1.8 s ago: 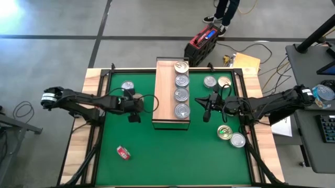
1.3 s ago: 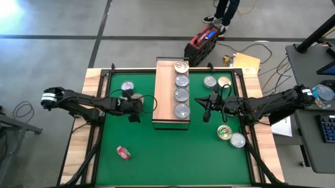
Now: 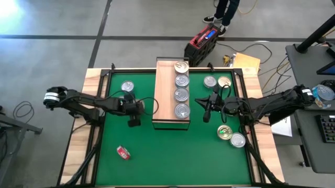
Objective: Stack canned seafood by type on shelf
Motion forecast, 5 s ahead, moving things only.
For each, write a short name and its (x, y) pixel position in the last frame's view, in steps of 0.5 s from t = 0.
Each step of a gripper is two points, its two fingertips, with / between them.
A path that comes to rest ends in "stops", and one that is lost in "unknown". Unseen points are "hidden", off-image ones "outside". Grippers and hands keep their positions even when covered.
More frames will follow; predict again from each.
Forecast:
gold-lidded seafood can: (138, 105) (138, 108) (138, 109) (138, 115) (138, 122) (138, 130) (139, 132) (140, 133) (142, 136) stops
robot's left gripper: (138, 111)/(138, 111) (138, 111)/(138, 111) (137, 110)/(137, 110) (137, 116)/(137, 116) (137, 127)/(137, 127) (137, 134)/(137, 134) (132, 129)/(132, 129) (135, 133)/(135, 133) (136, 136)/(136, 136) (137, 135)/(137, 135) (140, 136)/(140, 136)
robot's right gripper: (194, 100)/(194, 100) (194, 100)/(194, 100) (194, 100)/(194, 100) (194, 100)/(194, 100) (194, 100)/(194, 100) (194, 108)/(194, 108) (196, 117)/(196, 117) (185, 129)/(185, 129) (176, 137)/(176, 137) (175, 146)/(175, 146) (177, 151)/(177, 151)

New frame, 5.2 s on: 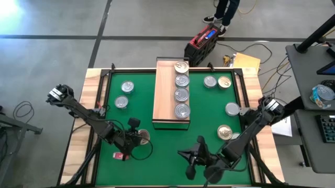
gold-lidded seafood can: (143, 137) (143, 137) (146, 142) (148, 147) (149, 149) (149, 149) (150, 150) (152, 151) (152, 151) (155, 152) (159, 155)
robot's left gripper: (141, 136)/(141, 136) (142, 139)/(142, 139) (145, 146)/(145, 146) (150, 154)/(150, 154) (146, 155)/(146, 155) (144, 154)/(144, 154) (144, 152)/(144, 152) (150, 156)/(150, 156) (146, 149)/(146, 149) (151, 152)/(151, 152) (158, 154)/(158, 154)
robot's right gripper: (178, 151)/(178, 151) (179, 151)/(179, 151) (180, 153)/(180, 153) (180, 158)/(180, 158) (178, 161)/(178, 161) (171, 157)/(171, 157) (170, 155)/(170, 155) (171, 159)/(171, 159) (176, 159)/(176, 159) (176, 157)/(177, 157) (178, 160)/(178, 160)

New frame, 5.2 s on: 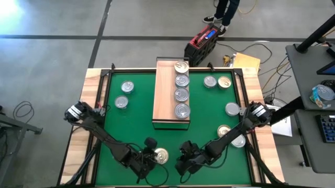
robot's left gripper: (156, 154)/(156, 154) (154, 157)/(154, 157) (154, 159)/(154, 159) (152, 158)/(152, 158) (152, 158)/(152, 158) (155, 162)/(155, 162) (156, 161)/(156, 161) (156, 161)/(156, 161) (155, 161)/(155, 161) (155, 163)/(155, 163) (151, 166)/(151, 166)
robot's right gripper: (177, 160)/(177, 160) (178, 157)/(178, 157) (173, 156)/(173, 155) (166, 157)/(170, 152) (162, 160)/(169, 152) (162, 164)/(168, 154) (156, 164)/(162, 153) (155, 163)/(160, 152) (156, 160)/(159, 150) (157, 158)/(160, 151) (163, 160)/(166, 154)

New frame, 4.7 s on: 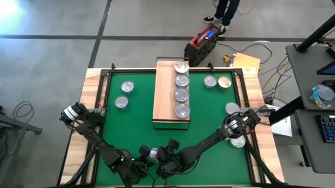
gold-lidded seafood can: (155, 155) (164, 154) (166, 119) (175, 91) (183, 70) (185, 67) (186, 65) stops
robot's left gripper: (153, 164)/(153, 164) (150, 165)/(150, 165) (153, 155)/(153, 155) (156, 137)/(156, 137) (154, 127)/(154, 127) (147, 104)/(147, 104) (141, 92)/(141, 92) (136, 85)/(136, 85) stops
robot's right gripper: (159, 158)/(161, 152) (168, 158)/(171, 151) (171, 125)/(174, 118) (179, 84)/(180, 81) (186, 70)/(187, 70) (189, 68)/(189, 69) (192, 64)/(192, 67) (188, 63)/(188, 66) stops

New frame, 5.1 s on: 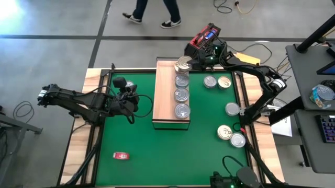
robot's right gripper: (187, 63)/(188, 66) (186, 62)/(188, 66) (187, 61)/(188, 65) (186, 60)/(187, 64) (186, 59)/(190, 61) (186, 60)/(190, 62) (185, 61)/(189, 62) (184, 62)/(188, 63) (185, 62)/(188, 63) (184, 60)/(187, 62) (180, 60)/(183, 62)

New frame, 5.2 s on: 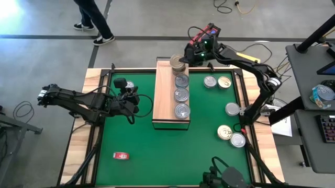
robot's left gripper: (137, 87)/(137, 87) (137, 87)/(137, 87) (137, 87)/(137, 87) (137, 87)/(137, 87) (137, 87)/(137, 87) (137, 87)/(137, 87) (143, 96)/(143, 96) (155, 94)/(155, 94) (161, 75)/(161, 75) (167, 69)/(167, 69) (171, 70)/(171, 70)
robot's right gripper: (179, 60)/(182, 61) (179, 60)/(182, 62) (179, 62)/(184, 64) (179, 62)/(184, 63) (180, 64)/(185, 62) (184, 56)/(190, 52) (184, 75)/(188, 65) (189, 88)/(194, 80) (191, 90)/(195, 82) stops

